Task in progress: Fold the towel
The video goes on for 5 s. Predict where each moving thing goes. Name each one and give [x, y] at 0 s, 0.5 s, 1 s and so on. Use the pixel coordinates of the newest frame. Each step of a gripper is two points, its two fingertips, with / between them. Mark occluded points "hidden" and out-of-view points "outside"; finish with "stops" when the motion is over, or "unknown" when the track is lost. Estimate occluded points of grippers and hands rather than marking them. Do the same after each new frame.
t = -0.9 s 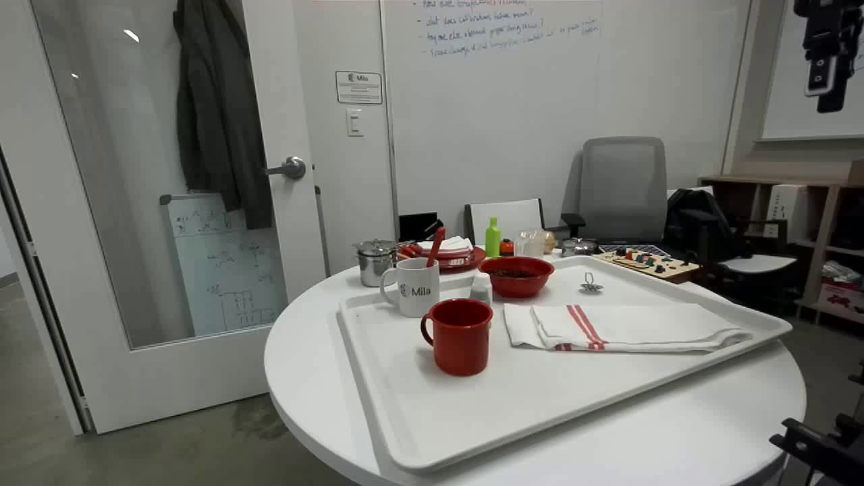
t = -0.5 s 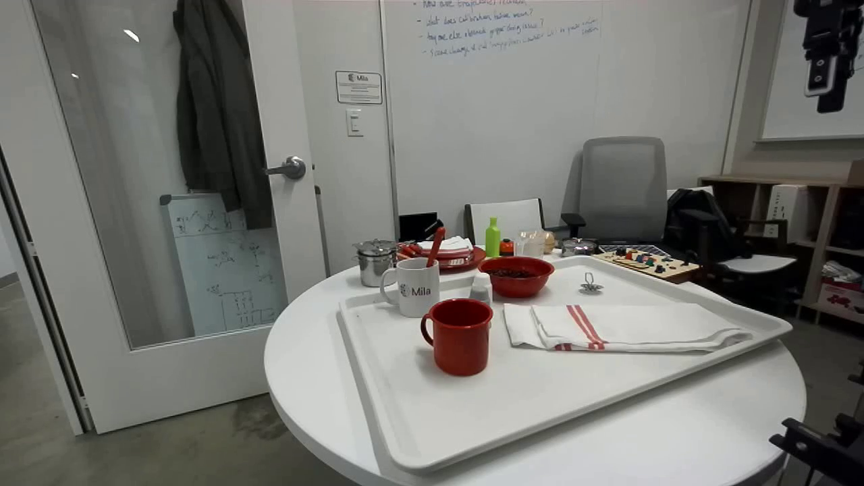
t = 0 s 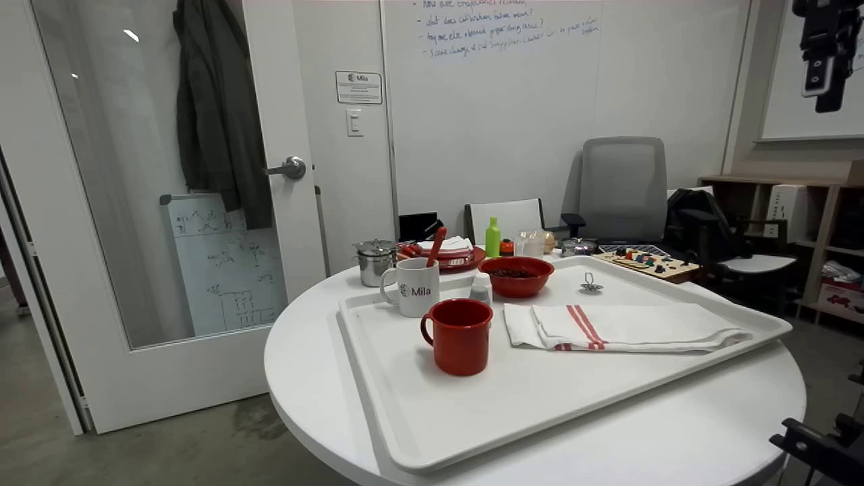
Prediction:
white towel with red stripes: [621, 328] [621, 328] [621, 328] [621, 328] [621, 328] [621, 328] [621, 328] [618, 323] [616, 318] [605, 313] [590, 313]
gripper: [828, 112]/[816, 99] [777, 139]/[751, 138] [724, 196]/[690, 202] [724, 232]/[675, 237] [724, 232]/[670, 237] [735, 277]/[678, 282] [737, 317]/[699, 318] [723, 324]/[717, 324] [711, 299]/[706, 299] [658, 248]/[654, 248] [595, 257]/[591, 257]

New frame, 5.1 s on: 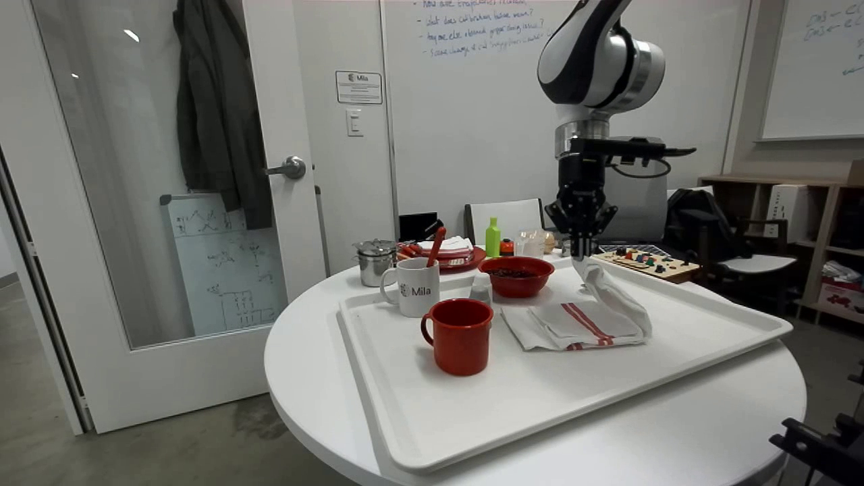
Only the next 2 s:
gripper: [584, 262]/[580, 262] [568, 267]/[564, 267] [551, 292]/[540, 294] [556, 286]/[522, 293] [633, 215]/[589, 224]

